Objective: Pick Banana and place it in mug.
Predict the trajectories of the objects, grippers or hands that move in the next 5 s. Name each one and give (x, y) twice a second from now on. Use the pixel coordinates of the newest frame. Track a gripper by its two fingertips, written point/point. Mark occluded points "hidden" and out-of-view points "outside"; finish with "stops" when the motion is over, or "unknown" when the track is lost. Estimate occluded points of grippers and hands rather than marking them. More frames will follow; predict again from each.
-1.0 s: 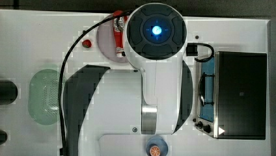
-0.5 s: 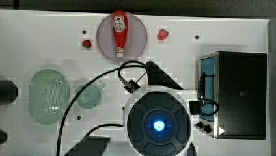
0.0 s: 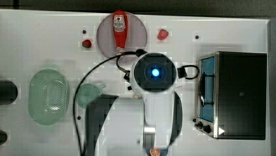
yellow peeled banana: (140, 88) hidden hidden hidden hidden (143, 91) hidden (110, 94) (95, 97) (91, 100) (95, 101)
gripper: (158, 94)/(136, 82) (158, 87)/(138, 87) (152, 86)/(135, 90) (149, 92)/(134, 97) (152, 93)/(145, 95) (155, 90)/(148, 92) (158, 80)/(149, 81) (112, 92)/(102, 93) (87, 104)/(78, 103) (86, 100)/(77, 97) (94, 102)/(77, 96)

